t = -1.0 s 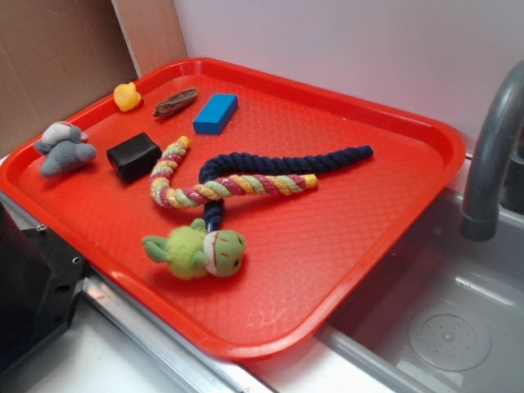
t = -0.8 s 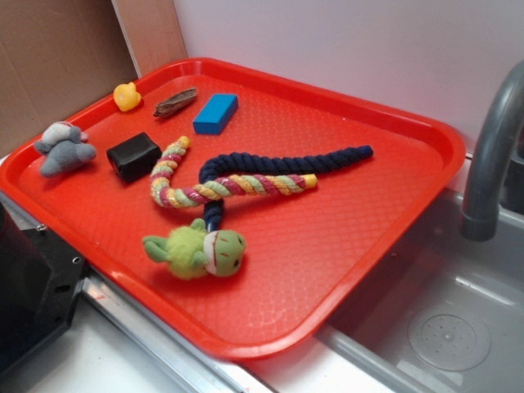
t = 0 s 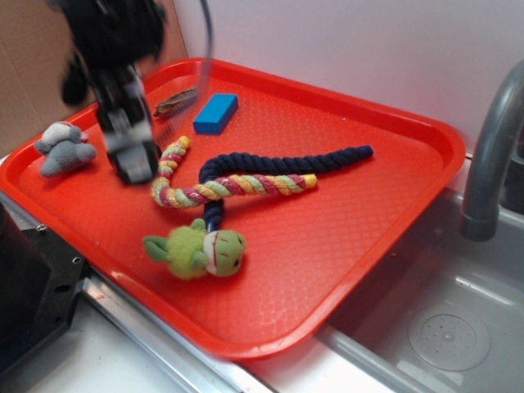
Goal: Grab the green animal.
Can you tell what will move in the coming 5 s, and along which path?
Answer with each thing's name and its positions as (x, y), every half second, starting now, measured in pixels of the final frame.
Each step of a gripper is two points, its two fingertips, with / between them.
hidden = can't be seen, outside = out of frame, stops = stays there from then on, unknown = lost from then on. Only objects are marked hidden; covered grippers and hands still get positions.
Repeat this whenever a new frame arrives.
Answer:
green plush animal: (199, 251) (217, 250) (235, 234) (233, 231) (233, 231) (233, 231) (233, 231) (232, 229) (224, 219) (229, 231) (231, 233)
multicolored rope: (218, 180) (229, 176) (243, 170) (233, 182) (233, 182) (233, 182) (233, 182) (233, 182) (233, 182) (233, 182) (240, 180)
navy blue rope: (269, 172) (275, 172) (283, 166) stops
robot's right gripper: (148, 142)/(153, 176) (210, 236)/(210, 286) (215, 246)/(216, 294) (151, 142)/(158, 161) (135, 86)/(149, 126) (176, 130)/(183, 181) (205, 201)/(208, 251) (229, 224)/(231, 250) (200, 203)/(203, 216) (57, 66)/(70, 71) (148, 129)/(159, 159)

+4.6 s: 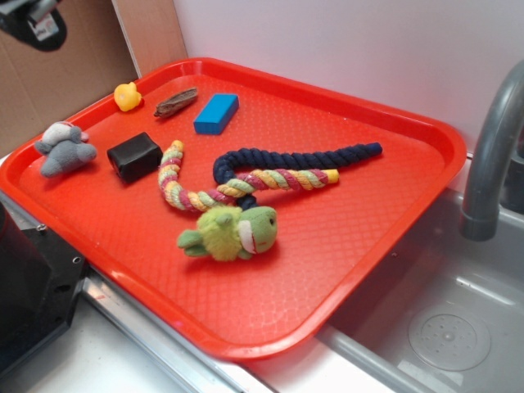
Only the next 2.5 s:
green plush animal: (230, 233) (231, 233) (231, 233) (217, 216) (129, 148) (43, 34)
multicolored rope: (233, 182) (242, 180) (250, 178) (267, 175) stops
navy blue rope: (283, 166) (287, 167) (291, 168) (302, 162) stops
robot's right gripper: (58, 54)/(71, 60) (165, 155)/(175, 193) (221, 226)/(231, 270) (247, 248)/(254, 280) (162, 169)/(177, 189) (58, 36)/(92, 51)

